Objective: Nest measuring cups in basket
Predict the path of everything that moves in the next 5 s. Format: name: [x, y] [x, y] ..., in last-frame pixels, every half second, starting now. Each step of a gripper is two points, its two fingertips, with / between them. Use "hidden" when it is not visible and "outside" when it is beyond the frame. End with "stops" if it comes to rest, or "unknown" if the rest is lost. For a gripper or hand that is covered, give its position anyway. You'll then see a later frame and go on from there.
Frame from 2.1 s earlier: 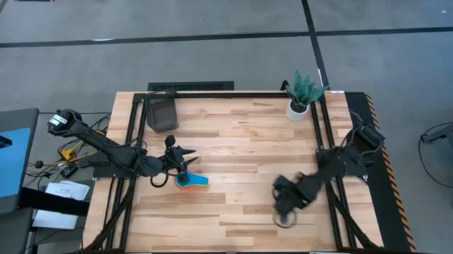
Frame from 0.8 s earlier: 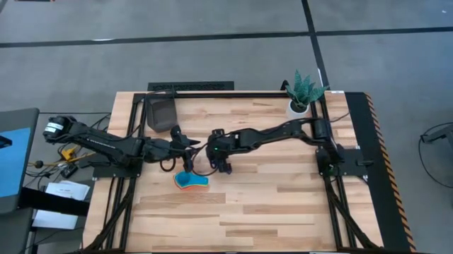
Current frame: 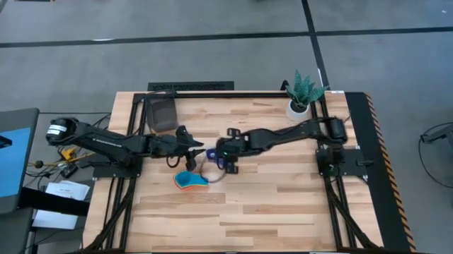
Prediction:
dark blue measuring cup: [218, 158] [218, 158] [218, 158] [217, 156] [214, 154] [200, 168] [193, 176] [192, 178] stops
robot's left gripper: [204, 144]/[205, 148] [215, 144]/[216, 149] [217, 146]/[217, 150] [213, 147]/[213, 151] [212, 146]/[212, 146] [192, 162]/[192, 162] [184, 172]/[184, 172] [183, 174]/[184, 176] [184, 171]/[185, 174] [184, 171]/[185, 174] [187, 166]/[188, 169]
robot's right gripper: [223, 155]/[223, 151] [241, 158]/[242, 154] [242, 169]/[244, 165] [243, 171]/[245, 167] [243, 170]/[245, 166] [243, 168]/[245, 163] [240, 165]/[242, 161] [237, 165]/[240, 157] stops

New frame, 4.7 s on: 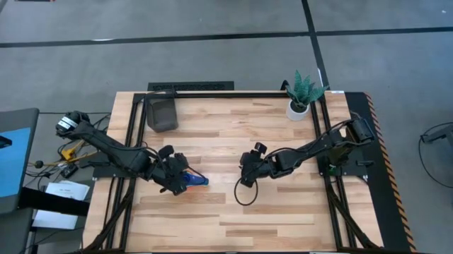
robot's left gripper: [187, 168]/[188, 171] [186, 166]/[187, 170] [184, 161]/[186, 165] [177, 158]/[182, 170] [176, 158]/[182, 171] [179, 158]/[184, 170] [172, 145]/[181, 157] [172, 146]/[181, 158] [195, 176]/[193, 190] [200, 176]/[189, 189] [188, 159]/[180, 175]

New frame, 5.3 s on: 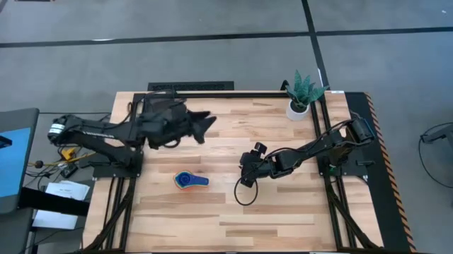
robot's left gripper: [212, 111]/[216, 117] [203, 156]/[207, 160] [236, 156]/[235, 166] [197, 133]/[196, 144] [180, 128]/[180, 139] [181, 130]/[182, 140] [180, 134]/[183, 142] [173, 127]/[178, 133] [180, 134]/[179, 143] [175, 148]/[173, 154] [177, 151]/[177, 151]

